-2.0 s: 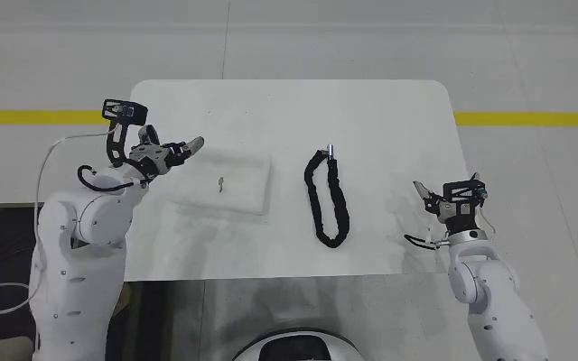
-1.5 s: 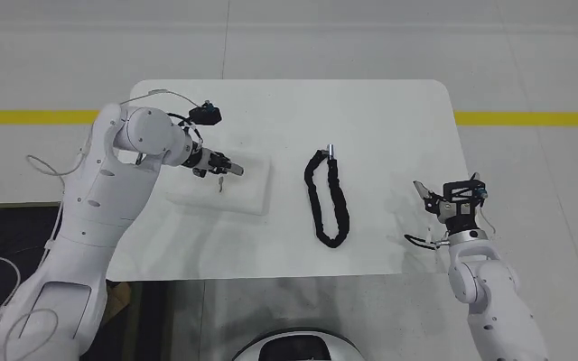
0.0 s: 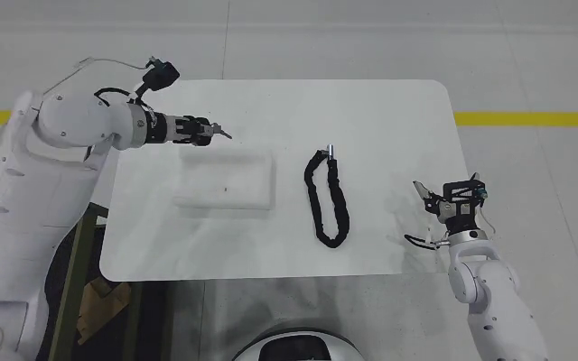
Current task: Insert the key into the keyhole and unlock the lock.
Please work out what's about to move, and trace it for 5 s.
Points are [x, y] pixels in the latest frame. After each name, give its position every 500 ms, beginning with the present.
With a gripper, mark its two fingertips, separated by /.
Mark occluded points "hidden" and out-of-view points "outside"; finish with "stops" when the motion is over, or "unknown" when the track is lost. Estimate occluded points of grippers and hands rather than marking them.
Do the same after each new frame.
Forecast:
small silver key: [221, 131] [196, 138] [195, 140] [195, 140] [195, 140] [195, 140] [195, 140] [195, 140] [195, 139] [193, 137] [222, 154]
black fabric-covered chain lock: [327, 196] [327, 196] [327, 196] [327, 196] [327, 196] [326, 193] [324, 189] [309, 189] [289, 195] [291, 197] [277, 187]
robot's left gripper: [212, 132]/[213, 132] [187, 144]/[187, 143] [186, 146]/[186, 145] [186, 146]/[186, 145] [186, 146]/[186, 145] [186, 146]/[186, 145] [186, 146]/[186, 145] [186, 146]/[186, 145] [186, 146]/[186, 145] [184, 143]/[183, 143] [219, 161]/[219, 161]
robot's right gripper: [413, 183]/[473, 176] [413, 183]/[473, 176] [408, 182]/[467, 173] [329, 178]/[374, 162] [310, 180]/[353, 168] [317, 171]/[337, 165] [328, 158]/[329, 158] [328, 155]/[328, 154] [304, 168]/[303, 168] [299, 170]/[299, 170] [281, 162]/[281, 162]

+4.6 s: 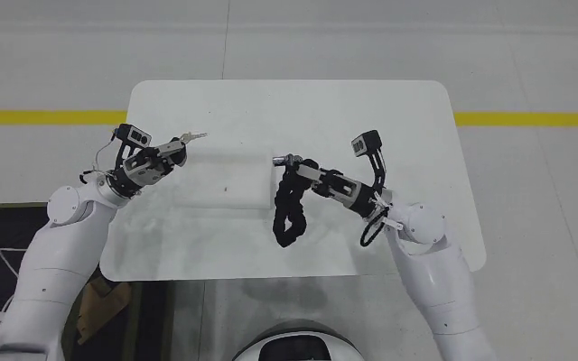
small silver key: [192, 136] [229, 158] [234, 162] [238, 166] [242, 170] [241, 169] [242, 171] [244, 174] [246, 175] [248, 177] [250, 180]
black fabric-covered chain lock: [292, 198] [273, 184] [276, 189] [274, 194] [273, 197] [271, 196] [273, 197] [275, 199] [275, 200] stops
robot's left gripper: [186, 144]/[185, 144] [220, 164]/[220, 163] [225, 169]/[225, 168] [230, 175]/[230, 175] [233, 175]/[233, 175] [234, 177]/[234, 177] [233, 180]/[232, 180] [235, 182]/[235, 182] [237, 182]/[237, 182] [239, 184]/[239, 184] [243, 188]/[243, 188]
robot's right gripper: [296, 169]/[296, 169] [279, 164]/[279, 164] [281, 171]/[281, 171] [283, 175]/[283, 175] [280, 178]/[280, 178] [279, 178]/[279, 177] [284, 175]/[284, 175] [282, 178]/[282, 178] [282, 179]/[283, 179] [281, 182]/[281, 182] [280, 184]/[280, 184]

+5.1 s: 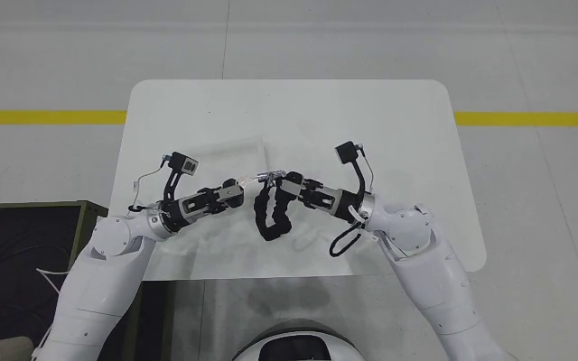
small silver key: [250, 180] [250, 182] [251, 184] [251, 186] [252, 187] [253, 190] [254, 193] [271, 182] [326, 159] [321, 169] [321, 161]
black fabric-covered chain lock: [275, 204] [275, 207] [276, 208] [278, 208] [280, 208] [280, 209] [282, 211] [294, 201] [332, 175] [322, 192] [321, 194]
robot's left gripper: [243, 188]/[243, 188] [237, 184]/[220, 177] [242, 187]/[232, 183] [242, 185]/[242, 185] [246, 190]/[246, 190] [253, 191]/[253, 192] [254, 194]/[254, 194] [243, 187]/[252, 212] [225, 181]/[240, 242] stops
robot's right gripper: [280, 184]/[280, 184] [284, 180]/[284, 180] [280, 184]/[280, 184] [278, 188]/[278, 188] [282, 187]/[282, 187] [281, 187]/[281, 187] [282, 186]/[282, 187] [299, 172]/[299, 172] [346, 164]/[347, 163] [347, 163]/[348, 163] [344, 169]/[350, 172]

